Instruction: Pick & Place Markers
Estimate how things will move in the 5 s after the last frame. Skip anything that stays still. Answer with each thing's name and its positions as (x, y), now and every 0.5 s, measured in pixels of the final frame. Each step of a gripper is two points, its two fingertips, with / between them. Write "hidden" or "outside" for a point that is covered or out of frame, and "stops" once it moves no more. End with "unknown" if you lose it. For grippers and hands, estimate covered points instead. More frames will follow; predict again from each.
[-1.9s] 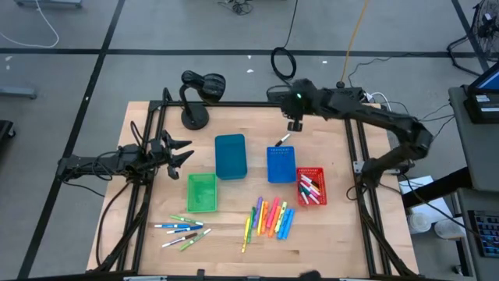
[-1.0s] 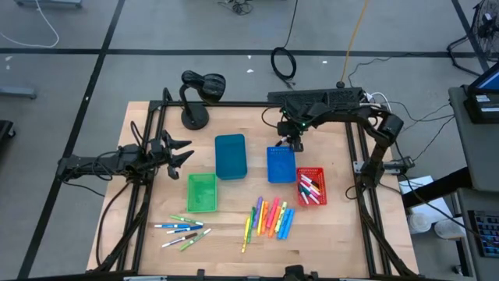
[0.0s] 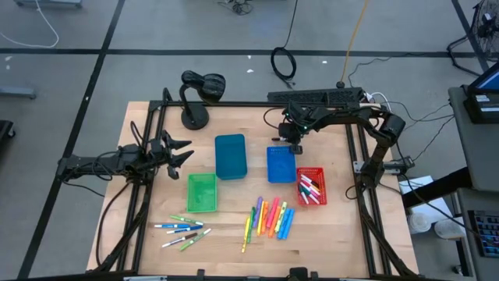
white marker with black cap: (281, 139) (281, 139) (281, 134) (287, 130) (303, 149) (312, 175) (308, 186) stops
robot's right gripper: (286, 141)/(286, 140) (286, 141)/(286, 140) (285, 137)/(285, 136) (286, 125)/(286, 125) (311, 157)/(312, 156) (316, 181)/(317, 181) (313, 189)/(313, 188) (311, 190)/(314, 188) (313, 191)/(315, 189) (322, 173)/(323, 170) (311, 175)/(311, 172)

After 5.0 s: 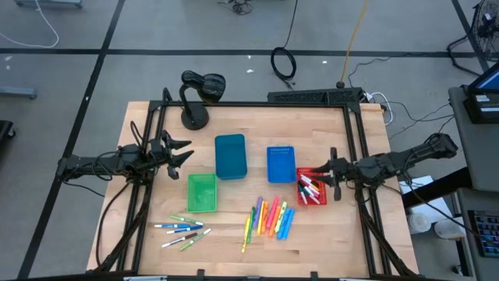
robot's left gripper: (192, 142)/(194, 151) (192, 142)/(194, 151) (192, 142)/(194, 151) (192, 142)/(194, 151) (192, 142)/(194, 151) (192, 142)/(194, 151) (190, 140)/(191, 148) (189, 139)/(190, 147) (199, 153)/(198, 164) (199, 202)/(202, 212) (179, 222)/(184, 231)
robot's right gripper: (311, 175)/(311, 172) (317, 174)/(316, 170) (321, 190)/(319, 186) (318, 185)/(316, 181) (314, 169)/(313, 165) stops

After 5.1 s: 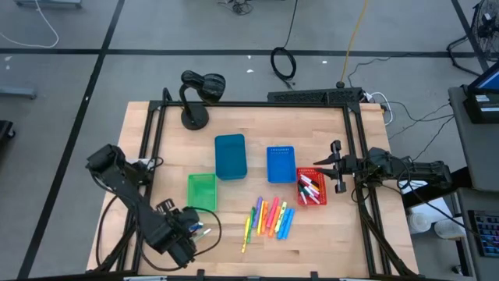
light green marker: (186, 220) (186, 220) (186, 220) (186, 220) (185, 219) (185, 219) (185, 218) (187, 216) (195, 201) (207, 182) (222, 156)
light green marker: (196, 240) (196, 240) (196, 240) (200, 246) (204, 252) (206, 256) stops
white marker with brown cap: (180, 240) (180, 240) (180, 242) (180, 245) (180, 248) (181, 253) (181, 258) stops
robot's left gripper: (180, 219)/(184, 228) (184, 216)/(187, 226) (177, 215)/(180, 225) (178, 214)/(180, 224) (181, 219)/(182, 225) (181, 219)/(181, 222) (182, 220)/(182, 221) (183, 220)/(183, 222) (191, 214)/(191, 216) (209, 194)/(210, 195) (228, 161)/(229, 161)

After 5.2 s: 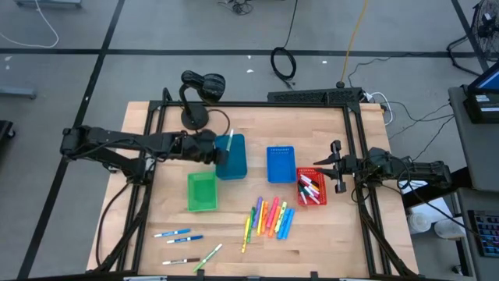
light green marker: (228, 146) (232, 151) (240, 160) stops
robot's left gripper: (228, 156)/(229, 156) (227, 154)/(229, 155) (226, 166)/(230, 171) (228, 218)/(227, 226) (228, 246)/(228, 260) (220, 250)/(224, 263) (213, 257)/(220, 267) (211, 256)/(218, 266) (207, 253)/(214, 262) stops

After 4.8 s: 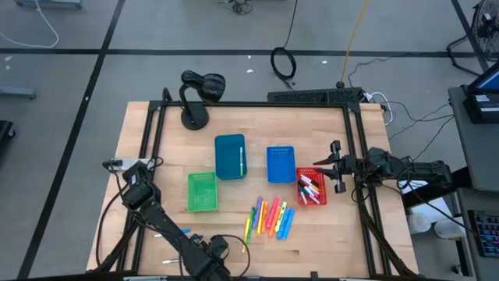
light green marker: hidden hidden hidden hidden hidden hidden (229, 151) (227, 153) (222, 158) stops
robot's left gripper: (205, 252)/(213, 261) (208, 257)/(213, 265) (211, 260)/(212, 261) (221, 251)/(222, 252) (241, 219)/(243, 221) (236, 165)/(237, 166) (229, 143)/(230, 144) (225, 149)/(230, 152) (220, 173)/(224, 178) (203, 237)/(206, 243) (188, 265)/(190, 272)

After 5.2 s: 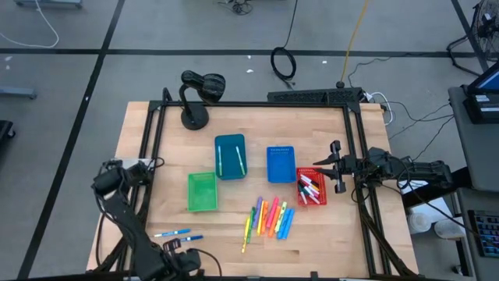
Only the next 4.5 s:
white marker with brown cap: hidden hidden hidden hidden hidden (204, 236) (227, 183) (231, 156) (228, 157) (232, 161)
robot's left gripper: (186, 267)/(187, 274) (181, 257)/(182, 264) (183, 257)/(184, 264) (183, 256)/(185, 263) (189, 258)/(189, 260) (217, 235)/(218, 236) (236, 175)/(237, 176) (233, 151)/(235, 152) (224, 151)/(227, 152) (232, 162)/(237, 167)

